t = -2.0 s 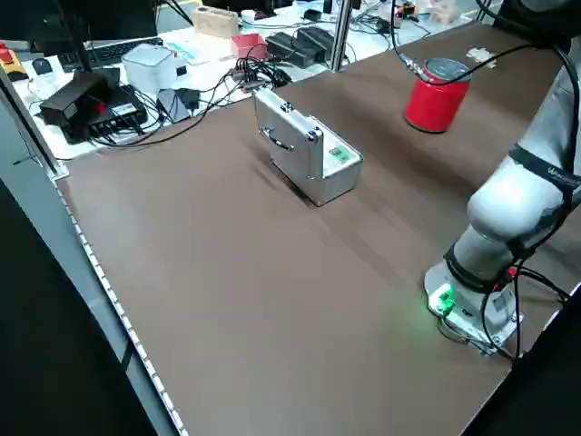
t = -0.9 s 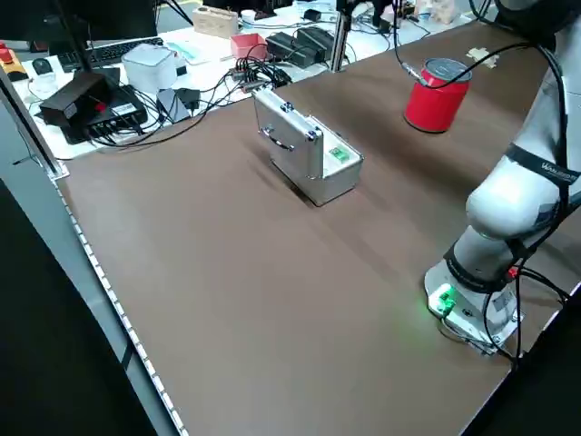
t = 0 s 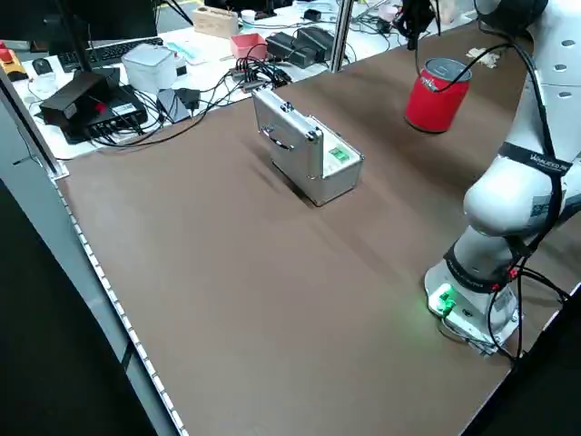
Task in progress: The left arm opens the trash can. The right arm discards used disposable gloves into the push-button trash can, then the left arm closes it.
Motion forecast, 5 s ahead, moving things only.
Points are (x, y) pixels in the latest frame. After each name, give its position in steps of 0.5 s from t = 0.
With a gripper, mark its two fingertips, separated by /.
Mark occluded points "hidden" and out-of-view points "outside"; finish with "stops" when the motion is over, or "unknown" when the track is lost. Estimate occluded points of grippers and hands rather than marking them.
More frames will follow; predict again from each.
silver lid of red trash can: (448, 69) (448, 69) (448, 69) (448, 69) (448, 69) (448, 69) (448, 69) (448, 66) (448, 62) stops
left gripper: (409, 49)/(413, 48) (425, 48)/(428, 47) (440, 46)/(444, 46) (444, 52)/(448, 52) (448, 58)/(451, 58) (451, 64)/(455, 64) (451, 64)/(455, 64) (439, 55)/(445, 53) (421, 43)/(431, 39) (404, 31)/(418, 25) (382, 28)/(402, 20)

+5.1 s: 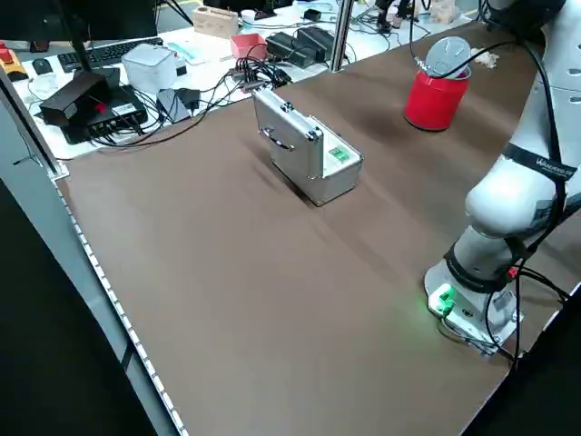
crumpled white disposable gloves: (483, 57) (483, 57) (483, 57) (483, 57) (483, 57) (483, 57) (484, 57) (488, 46) (492, 29) (491, 24) (483, 33)
left gripper: (379, 27)/(399, 20) (359, 29)/(382, 22) (338, 31)/(365, 25) (324, 33)/(353, 26) outside outside outside outside outside outside outside
right gripper: (488, 29)/(516, 36) (484, 40)/(511, 40) (480, 50)/(505, 44) (478, 57)/(501, 48) (479, 58)/(496, 49) (479, 58)/(492, 50) (481, 54)/(489, 51) (485, 42)/(491, 40) (490, 24)/(496, 23) (488, 18)/(494, 18) (479, 27)/(485, 26)

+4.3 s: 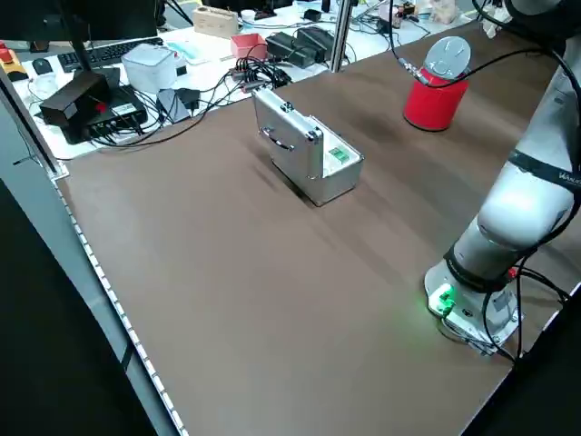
crumpled white disposable gloves: (495, 20) (486, 29) (478, 38) (470, 47) (465, 52) (461, 56) hidden hidden hidden hidden hidden
left gripper: outside outside outside outside outside outside outside outside outside (333, 23)/(355, 18) (356, 22)/(374, 19)
right gripper: (493, 15)/(498, 14) (483, 23)/(489, 22) (474, 31)/(480, 31) (465, 39)/(472, 39) (461, 46)/(467, 46) (456, 51)/(464, 51) (450, 51)/(464, 52) (446, 49)/(464, 52) outside outside outside

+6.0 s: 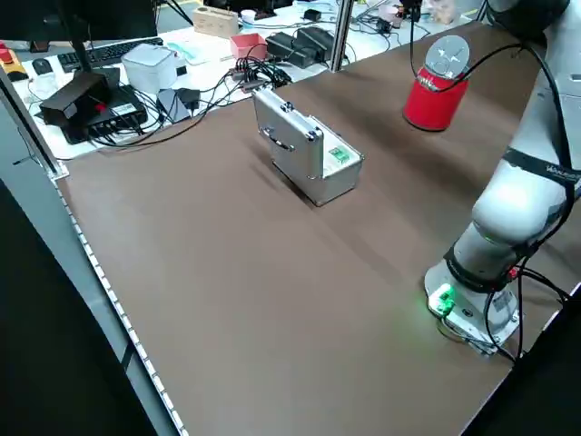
silver lid of red trash can: (448, 56) (448, 56) (448, 56) (448, 56) (448, 57) (449, 59) (449, 61) (448, 65) stops
left gripper: (406, 20)/(416, 21) (414, 25)/(422, 25) (423, 29)/(428, 29) (431, 34)/(435, 34) (439, 40)/(443, 40) (444, 46)/(447, 46) (447, 53)/(450, 53) (447, 59)/(451, 59) (446, 64)/(450, 64) stops

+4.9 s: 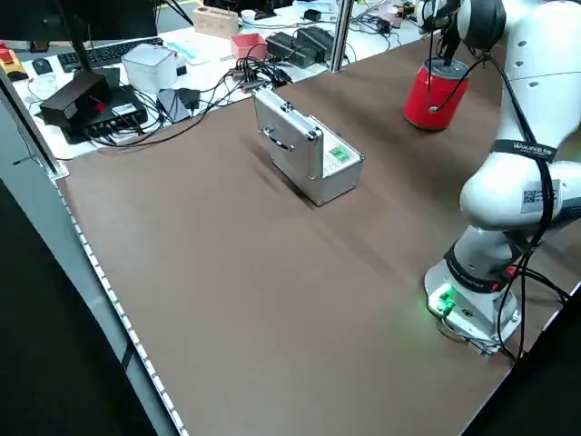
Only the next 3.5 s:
left gripper: (446, 65)/(449, 65) (444, 60)/(447, 60) (442, 55)/(446, 55) (427, 43)/(431, 43) (403, 27)/(407, 27) (378, 20)/(381, 20) (350, 20)/(354, 20) (323, 21)/(327, 21)

